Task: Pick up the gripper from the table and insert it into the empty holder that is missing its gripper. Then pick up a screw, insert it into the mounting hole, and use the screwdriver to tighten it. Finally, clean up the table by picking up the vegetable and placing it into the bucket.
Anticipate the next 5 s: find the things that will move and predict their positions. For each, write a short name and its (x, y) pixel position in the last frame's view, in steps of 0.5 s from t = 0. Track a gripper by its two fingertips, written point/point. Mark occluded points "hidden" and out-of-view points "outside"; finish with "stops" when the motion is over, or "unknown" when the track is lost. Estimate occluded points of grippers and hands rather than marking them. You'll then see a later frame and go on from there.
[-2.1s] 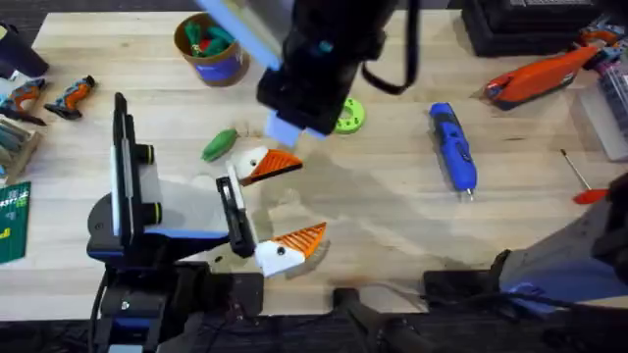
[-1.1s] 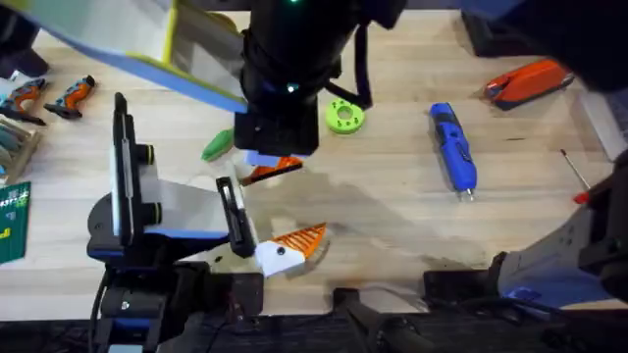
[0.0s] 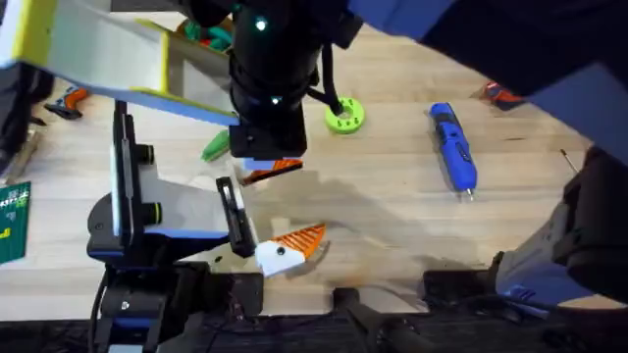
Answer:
right gripper: (255, 165)/(258, 162) (257, 166)/(260, 163) (256, 166)/(259, 163) (255, 166)/(258, 163) (254, 167)/(257, 164) (253, 167)/(256, 163) (253, 167)/(255, 163) (260, 169)/(259, 150) (283, 160)/(281, 118) (348, 110)/(362, 68) (436, 118)/(442, 100)

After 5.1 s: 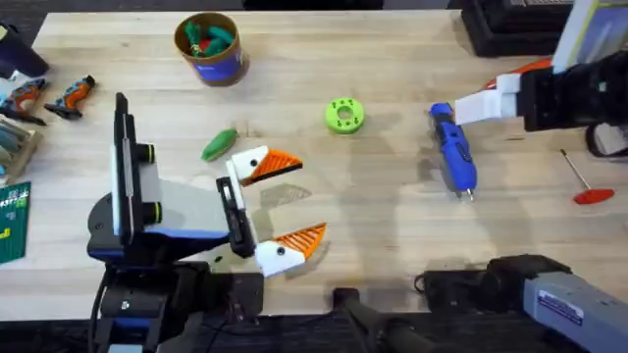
blue electric screwdriver: (453, 149) (453, 149) (453, 149) (453, 149) (453, 149) (453, 149) (453, 149) (453, 149) (452, 146) (457, 125) (461, 75)
small black screw: (253, 163) (253, 163) (256, 173) (261, 189) stops
left gripper: (302, 165)/(326, 223) (302, 165)/(326, 223) (306, 174)/(322, 212) (312, 187)/(315, 195) stops
right gripper: (453, 120)/(458, 106) (451, 119)/(456, 105) (451, 119)/(456, 105) (443, 120)/(459, 105) (430, 120)/(457, 105) (420, 140)/(477, 129) (415, 147)/(473, 133) (419, 147)/(471, 134) (434, 140)/(464, 133) (439, 116)/(469, 112) outside

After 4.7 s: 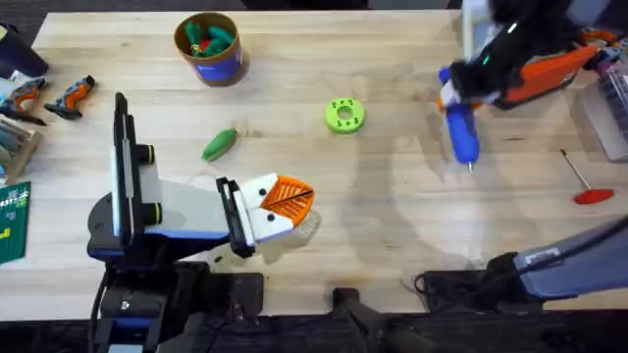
blue electric screwdriver: (459, 117) (462, 47) (453, 6) (412, 9) (358, 27) (319, 58) (289, 71) (276, 85) (268, 96) (261, 103) (259, 104)
right gripper: (441, 107)/(471, 104) outside outside outside outside (316, 28)/(325, 12) (273, 69)/(287, 40) (256, 110)/(271, 74) (249, 132)/(263, 93) (243, 139)/(256, 99) (241, 140)/(254, 100)

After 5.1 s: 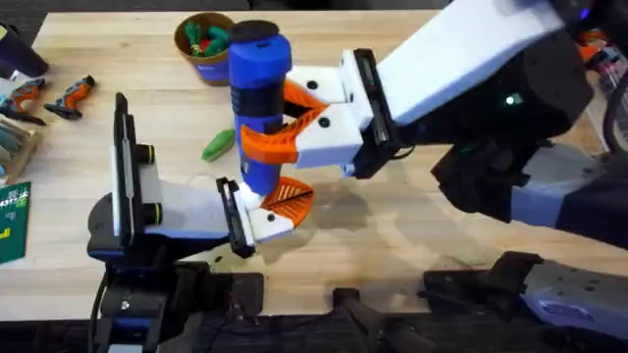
blue electric screwdriver: (259, 104) (257, 105) (256, 105) (249, 89) (280, 63) (384, 60) (426, 75) (427, 101) (428, 123) stops
small black screw: hidden hidden hidden hidden (262, 192) (262, 192) (262, 192) (262, 192) (253, 185) (206, 147) (160, 109)
left gripper: (313, 190)/(314, 192) (313, 190)/(314, 192) (313, 190)/(314, 192) (313, 190)/(314, 192) (313, 190)/(314, 192) (313, 190)/(314, 192) (313, 190)/(314, 192) (313, 190)/(314, 192) (305, 182)/(311, 186) (264, 141)/(293, 157) (223, 101)/(276, 128)
right gripper: (241, 140)/(254, 100) (240, 141)/(253, 100) (239, 141)/(252, 100) (230, 120)/(243, 79) (258, 84)/(272, 44) (362, 72)/(382, 38) (410, 84)/(427, 54) (420, 112)/(428, 86) (431, 129)/(432, 107) (442, 102)/(446, 82) (453, 75)/(460, 58)

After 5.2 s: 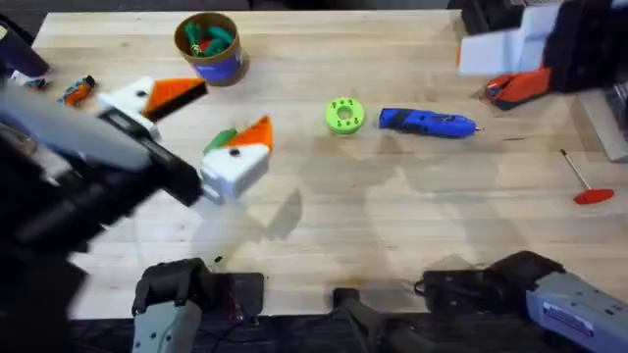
green toy vegetable: (220, 144) (220, 144) (220, 144) (220, 144) (220, 144) (220, 144) (220, 144) (220, 144) (221, 147) (221, 147) (208, 111)
left gripper: (206, 84)/(269, 117) (159, 83)/(222, 111) (147, 106)/(204, 135) (164, 113)/(216, 147) (181, 120)/(227, 158) (195, 126)/(237, 168) (196, 127)/(238, 170) (197, 128)/(239, 171) (212, 139)/(229, 160) (216, 142)/(226, 158) (203, 106)/(213, 122)
right gripper: (457, 64)/(465, 48) (435, 129)/(439, 118) stops

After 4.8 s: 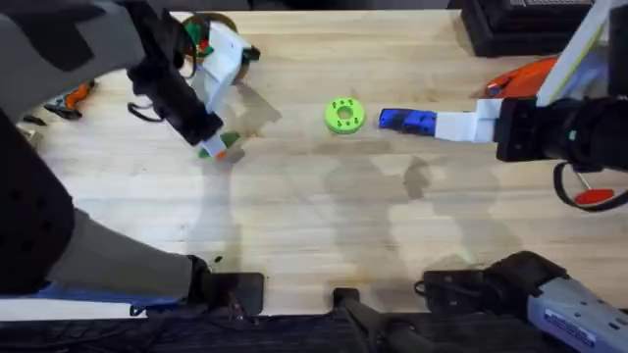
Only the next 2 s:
green toy vegetable: (219, 145) (191, 59) (199, 51) (206, 44) (214, 36)
left gripper: (213, 140)/(223, 156) (188, 56)/(199, 72) (195, 49)/(207, 65) (201, 42)/(216, 58) (207, 34)/(224, 51)

